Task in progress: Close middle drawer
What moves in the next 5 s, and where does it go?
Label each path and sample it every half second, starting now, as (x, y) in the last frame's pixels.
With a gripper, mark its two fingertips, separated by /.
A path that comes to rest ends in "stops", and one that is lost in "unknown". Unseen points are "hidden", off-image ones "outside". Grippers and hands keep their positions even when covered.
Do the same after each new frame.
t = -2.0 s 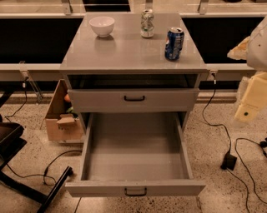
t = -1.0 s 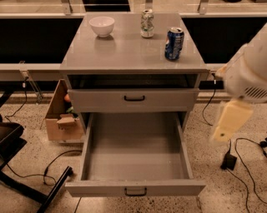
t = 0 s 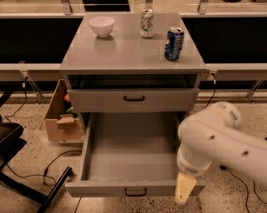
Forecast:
grey drawer with black handle: (136, 154) (136, 154) (136, 154) (136, 154) (136, 154) (136, 154) (136, 154) (135, 152) (135, 148) (135, 144) (135, 141)
robot gripper: (180, 204)/(178, 199) outside outside outside outside outside outside outside outside (162, 190)/(165, 186) (163, 179)/(167, 175)

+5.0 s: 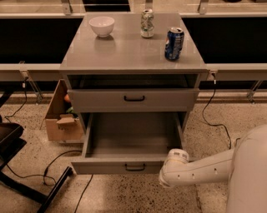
grey drawer with black handle: (135, 141) (135, 138) (135, 136) (135, 133) (135, 130) (134, 127) (134, 126) (134, 125) (134, 124) stops
robot gripper: (163, 179)/(167, 175) (164, 173)/(167, 169) (164, 167)/(168, 163) (166, 161)/(169, 157) (169, 155)/(172, 151) (171, 149)/(174, 145) (172, 146)/(175, 143) (172, 144)/(175, 141) (171, 144)/(174, 141) (170, 151)/(172, 148) (168, 158)/(170, 155)

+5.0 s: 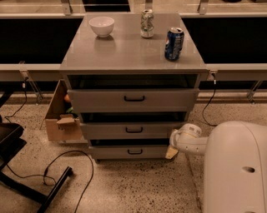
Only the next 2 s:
robot gripper: (168, 158)/(170, 155) (169, 151)/(172, 149) (174, 144)/(176, 141) (186, 146)/(189, 142) (201, 148)/(204, 144)

